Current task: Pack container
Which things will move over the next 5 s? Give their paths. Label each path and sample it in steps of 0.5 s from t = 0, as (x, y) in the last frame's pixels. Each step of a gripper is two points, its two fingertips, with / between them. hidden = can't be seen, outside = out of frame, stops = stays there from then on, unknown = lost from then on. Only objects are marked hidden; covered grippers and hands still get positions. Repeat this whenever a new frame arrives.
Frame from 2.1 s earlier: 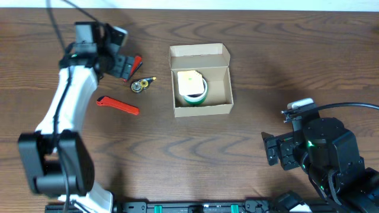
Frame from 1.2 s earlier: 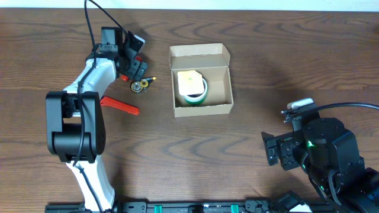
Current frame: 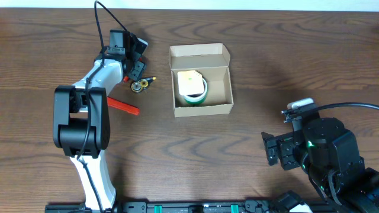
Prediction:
red and black stapler: (133, 68) (133, 70) (167, 76) (201, 82) (222, 88) (223, 92) stops
robot's left gripper: (127, 62)/(139, 69) (130, 66)/(135, 68) (125, 40)/(129, 41) (198, 58)/(203, 58) (221, 81)/(226, 81) (223, 78)/(227, 78) (220, 76)/(225, 76) (214, 75)/(231, 75) (162, 51)/(183, 56) (119, 55)/(144, 67) (127, 74)/(146, 87)

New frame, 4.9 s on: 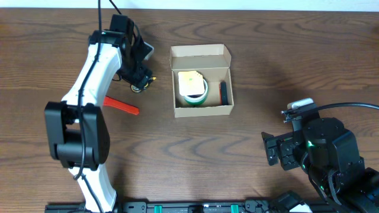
correction tape dispenser: (142, 84) (142, 84) (142, 84) (140, 74) (138, 64) (190, 79) (219, 89) (211, 94) stops
robot's left gripper: (126, 71)/(145, 84) (130, 74)/(149, 87) (135, 78)/(148, 88) (136, 82)/(143, 86) (138, 53)/(147, 56) (214, 72)/(222, 73) (219, 78)/(228, 79) (215, 74)/(233, 76) (114, 66)/(132, 60) (103, 104)/(121, 86) (116, 112)/(132, 93)

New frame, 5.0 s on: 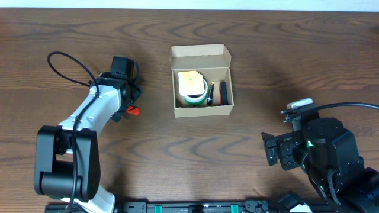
red utility knife: (118, 105) (119, 104) (125, 95) (139, 76) (179, 82) (202, 94) (201, 100) (200, 105) stops
robot's left gripper: (116, 112)/(132, 93) (118, 112)/(131, 96) (125, 105)/(127, 103) (127, 93)/(129, 92) (190, 84)/(192, 88) (197, 90)/(197, 93) (194, 78)/(198, 102) (184, 69)/(190, 80) (155, 61)/(156, 61) (144, 58)/(144, 58) (151, 50)/(152, 50)
robot's right gripper: (264, 134)/(302, 122) (264, 134)/(302, 122) (264, 134)/(302, 122) (264, 134)/(302, 122) (264, 134)/(302, 122) (264, 134)/(302, 122) (264, 134)/(302, 122) (264, 134)/(302, 122) (258, 133)/(296, 120) (248, 95)/(249, 94) (250, 66)/(250, 66)

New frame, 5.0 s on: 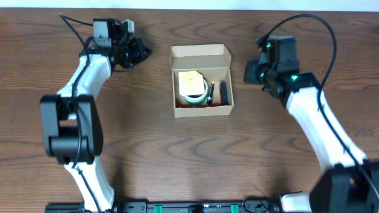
cardboard box with hinged lid: (201, 81) (201, 81) (201, 79) (201, 73) (201, 71) (203, 79) (203, 92) stops
robot's left gripper: (151, 50)/(152, 50) (165, 60)/(166, 60) (174, 61)/(175, 60) (175, 50)/(175, 49) (173, 33)/(174, 33) (168, 47)/(169, 47) (167, 76)/(167, 76) (177, 92)/(178, 92) (179, 96)/(179, 97) (169, 87)/(170, 87) (155, 139)/(156, 140)
robot's right gripper: (250, 66)/(250, 66) (237, 67)/(237, 67) (225, 63)/(225, 63) (222, 52)/(222, 52) (224, 37)/(224, 37) (221, 46)/(221, 46) (227, 73)/(227, 73) (230, 89)/(230, 89) (229, 96)/(229, 96) (238, 80)/(238, 80) (254, 133)/(254, 133)

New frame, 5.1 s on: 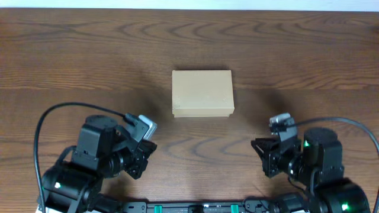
robot's left gripper: (155, 145)/(156, 146) (143, 139)/(167, 157) (142, 139)/(166, 157) (115, 128)/(145, 141) (102, 132)/(131, 133) (102, 129)/(131, 130) stops
robot's right gripper: (253, 141)/(254, 141) (241, 148)/(267, 143) (241, 148)/(267, 143) (241, 148)/(267, 143) (241, 148)/(267, 144) (241, 148)/(267, 144) (241, 148)/(267, 144) (245, 139)/(273, 133) (238, 138)/(264, 131) (233, 139)/(259, 130) (233, 139)/(259, 130)

